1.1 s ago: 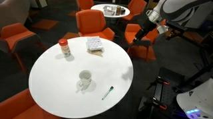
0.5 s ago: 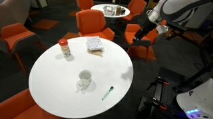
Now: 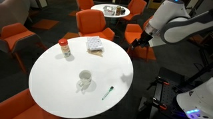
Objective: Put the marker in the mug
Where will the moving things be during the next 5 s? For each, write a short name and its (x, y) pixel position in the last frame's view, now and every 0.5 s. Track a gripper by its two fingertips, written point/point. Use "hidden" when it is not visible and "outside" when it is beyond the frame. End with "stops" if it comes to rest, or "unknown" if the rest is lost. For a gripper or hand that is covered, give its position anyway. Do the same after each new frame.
green marker with black cap: (108, 93) (108, 93) (108, 93) (108, 93) (108, 93) (108, 93) (107, 84) (102, 70) (94, 67) (89, 70) hidden
gripper: (141, 47)/(132, 49) (142, 63)/(130, 63) (141, 78)/(128, 75) (128, 87)/(117, 82) (119, 89)/(110, 84) (112, 88)/(109, 86) (111, 81)/(108, 80) (107, 65)/(104, 64) (97, 59)/(95, 58) (94, 57)/(91, 56) (91, 58)/(88, 58)

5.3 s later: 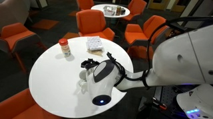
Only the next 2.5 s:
gripper: (91, 60)/(88, 60) (93, 61)/(87, 61) (101, 54)/(91, 51) (106, 54)/(96, 50) (112, 63)/(102, 62) (116, 63)/(107, 65)

